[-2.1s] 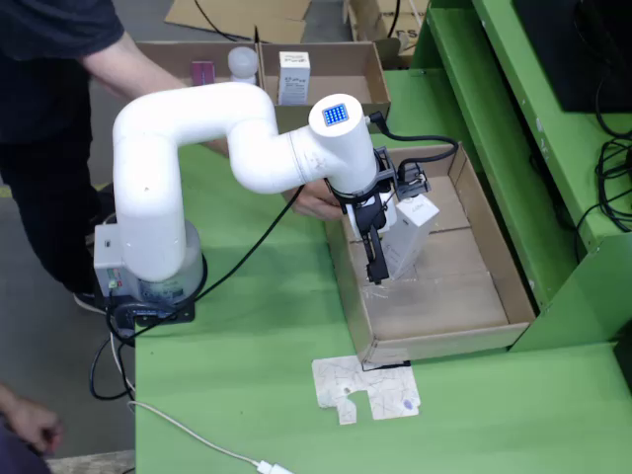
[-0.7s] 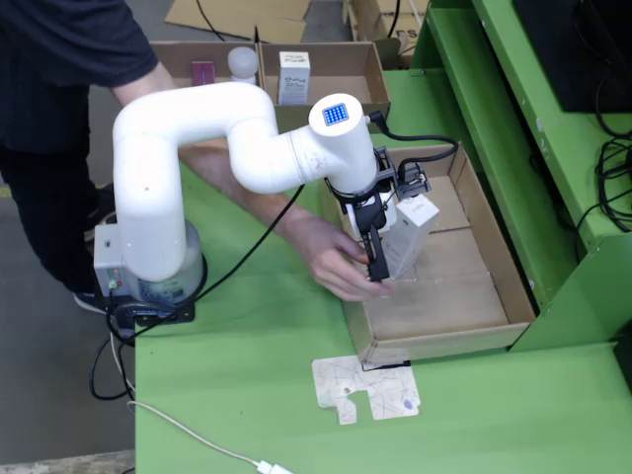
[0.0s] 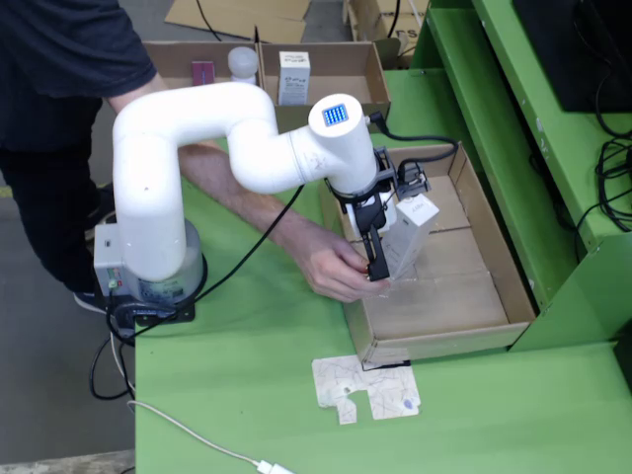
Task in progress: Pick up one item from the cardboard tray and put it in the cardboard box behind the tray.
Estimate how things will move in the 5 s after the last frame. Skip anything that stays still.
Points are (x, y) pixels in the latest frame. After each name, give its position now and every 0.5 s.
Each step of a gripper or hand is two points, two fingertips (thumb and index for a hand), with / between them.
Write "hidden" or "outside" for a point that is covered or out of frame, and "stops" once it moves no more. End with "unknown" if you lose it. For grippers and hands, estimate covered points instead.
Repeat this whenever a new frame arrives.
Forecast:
human hand on the right: (368, 268)/(388, 283) (366, 271)/(385, 287) (364, 272)/(372, 296) (341, 192)/(352, 204) (339, 190)/(350, 203) (247, 76)/(266, 84) outside outside outside outside outside

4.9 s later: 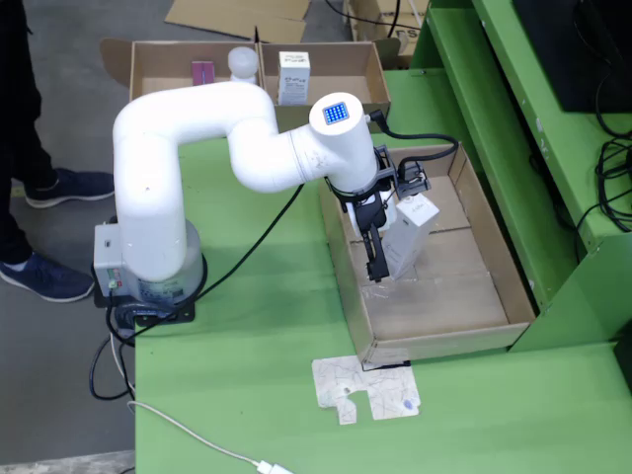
black robot gripper: (374, 275)/(336, 199) (379, 273)/(341, 197) (384, 271)/(347, 194) (387, 261)/(349, 187) (401, 249)/(355, 179) (407, 245)/(358, 177) (410, 244)/(358, 178) (411, 246)/(358, 181) (434, 224)/(375, 165) (444, 220)/(382, 164) (460, 218)/(395, 167)

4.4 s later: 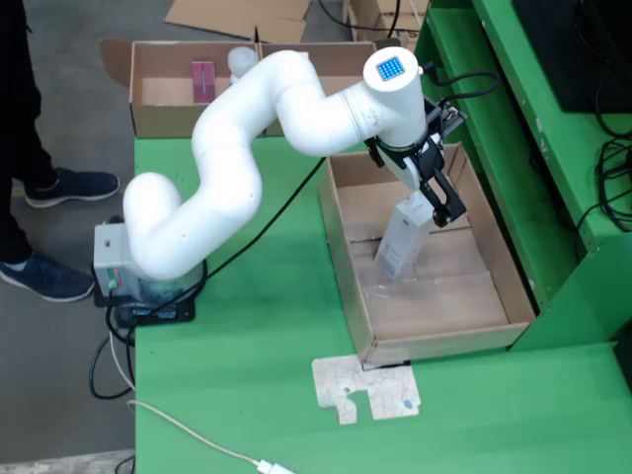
black robot gripper: (440, 220)/(379, 163) (457, 218)/(392, 166) (473, 216)/(405, 169) (489, 214)/(418, 172) (482, 218)/(411, 174) (474, 221)/(404, 177) (466, 221)/(396, 176) (461, 220)/(393, 174) stops

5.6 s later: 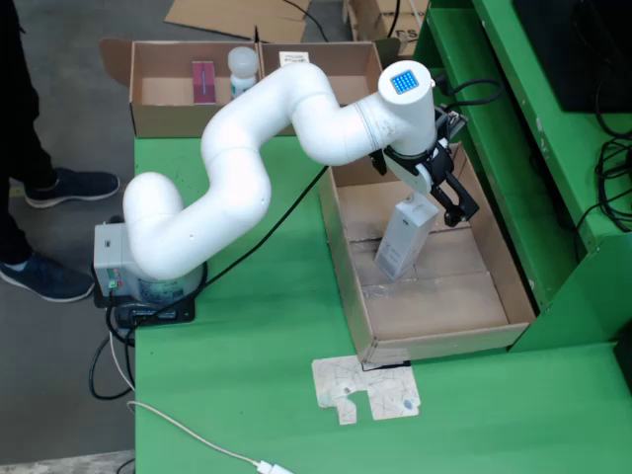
black robot gripper: (451, 219)/(381, 172) (460, 222)/(388, 176) (466, 223)/(393, 179) (464, 225)/(395, 179) (463, 227)/(397, 180) (460, 230)/(398, 181) (452, 236)/(393, 185) (447, 239)/(390, 186) stops

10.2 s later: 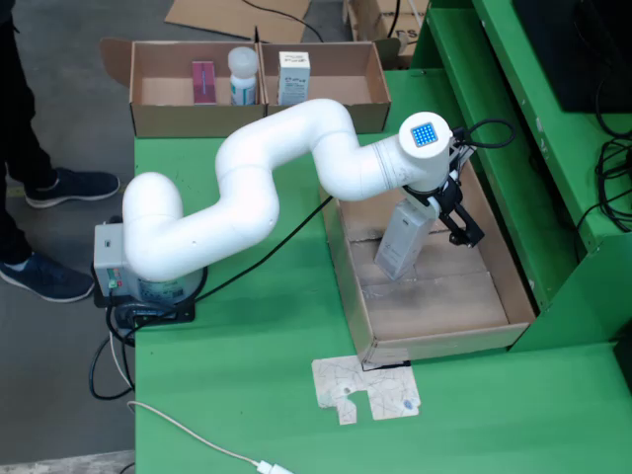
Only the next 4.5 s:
black robot gripper: (455, 238)/(398, 186) (455, 238)/(398, 186) (443, 232)/(402, 195) (436, 227)/(406, 202) stops

